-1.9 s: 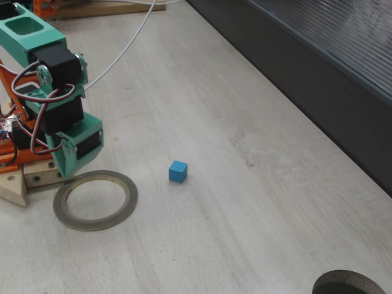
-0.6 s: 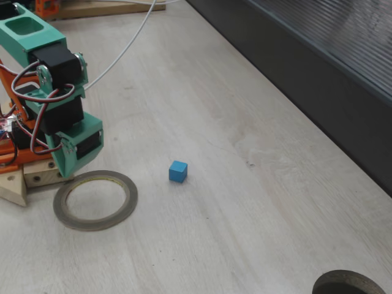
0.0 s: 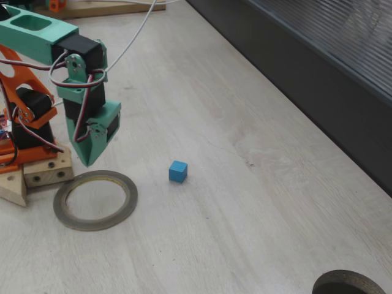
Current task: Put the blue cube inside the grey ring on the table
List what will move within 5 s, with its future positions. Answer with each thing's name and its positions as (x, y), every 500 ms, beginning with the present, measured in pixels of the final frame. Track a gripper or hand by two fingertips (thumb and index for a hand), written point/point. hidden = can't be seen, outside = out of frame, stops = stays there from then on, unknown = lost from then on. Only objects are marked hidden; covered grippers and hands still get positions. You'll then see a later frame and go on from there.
human hand: outside outside outside outside outside (76, 1)/(86, 2) (83, 1)/(93, 2) outside (83, 1)/(92, 2) (93, 2)/(101, 7) (105, 4)/(112, 12)
gripper: (100, 168)/(100, 168) (108, 156)/(108, 157) (126, 158)/(126, 158) (171, 168)/(171, 168) (179, 171)/(179, 172) (178, 171)/(178, 171) (178, 171)/(178, 171) (178, 172)/(177, 176) (156, 164)/(148, 190) (156, 164)/(147, 192) (153, 169)/(144, 198)

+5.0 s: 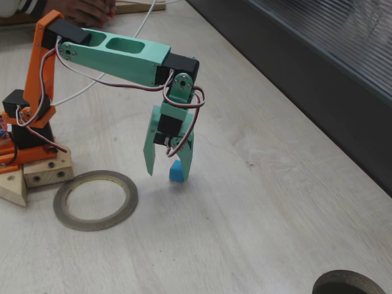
blue cube: (178, 171) (178, 172) (178, 172) (178, 172) (175, 172) (166, 172) (164, 171) (162, 170) (169, 154) (169, 151) (150, 172)
human hand: (105, 4)/(112, 12) (105, 3)/(112, 10) (106, 4)/(113, 12) (107, 5)/(114, 14) (106, 5)/(113, 13) (101, 2)/(108, 9) (96, 4)/(102, 13) (88, 3)/(93, 12) outside outside outside
gripper: (153, 169)/(144, 198) (154, 170)/(145, 198) (166, 170)/(158, 198) (165, 171)/(157, 200) (160, 177)/(152, 205) (160, 178)/(156, 190) (160, 177)/(158, 184) (160, 178)/(158, 185) (169, 167)/(167, 174) (171, 163)/(169, 170) (149, 198)/(143, 205)

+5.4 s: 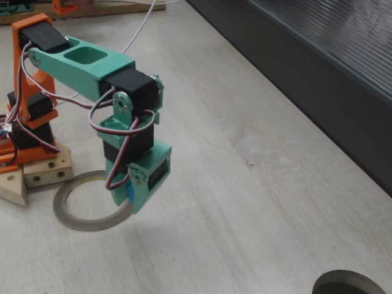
blue cube: (134, 190) (135, 186) (101, 162) (89, 162) (87, 167) (85, 173) (87, 178) (88, 182) (88, 182) (88, 182) (92, 188)
human hand: (75, 4)/(85, 5) outside outside (64, 7)/(75, 5) (56, 10)/(70, 12) (50, 13)/(65, 18) (51, 14)/(62, 21) (51, 16)/(58, 24) (50, 14)/(56, 23) (51, 17)/(62, 21) (54, 15)/(67, 18)
gripper: (134, 213)/(126, 220) (134, 212)/(126, 219) (104, 185)/(95, 191) (91, 181)/(82, 187) (100, 191)/(92, 197) (85, 193)/(76, 199) (83, 195)/(74, 201) (87, 201)/(79, 206) (87, 201)/(79, 206) (87, 201)/(79, 206) (87, 201)/(57, 220)

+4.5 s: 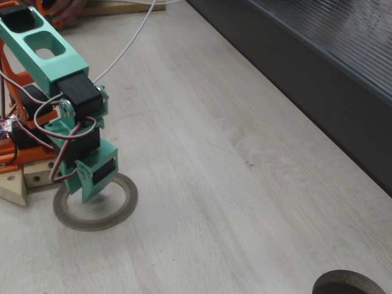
blue cube: (88, 182) (92, 188) (96, 192) stops
human hand: (51, 17)/(62, 21) (54, 15)/(67, 18) (56, 14)/(70, 16) outside outside outside outside outside outside outside (33, 3)/(44, 5)
gripper: (87, 201)/(79, 206) (87, 201)/(57, 220) (87, 201)/(56, 220) (85, 184)/(51, 203) (77, 166)/(43, 185) (76, 162)/(42, 180) (76, 162)/(56, 173) (76, 162)/(64, 168) (76, 162)/(70, 165) (69, 159)/(69, 159) (66, 157)/(66, 158)

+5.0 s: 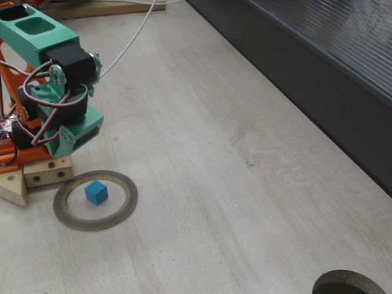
human hand: (33, 3)/(44, 5) (35, 6)/(46, 7) (37, 7)/(48, 9) (39, 12)/(50, 13) outside outside outside outside outside outside outside
gripper: (66, 157)/(66, 158) (70, 164)/(70, 164) (67, 166)/(67, 166) stops

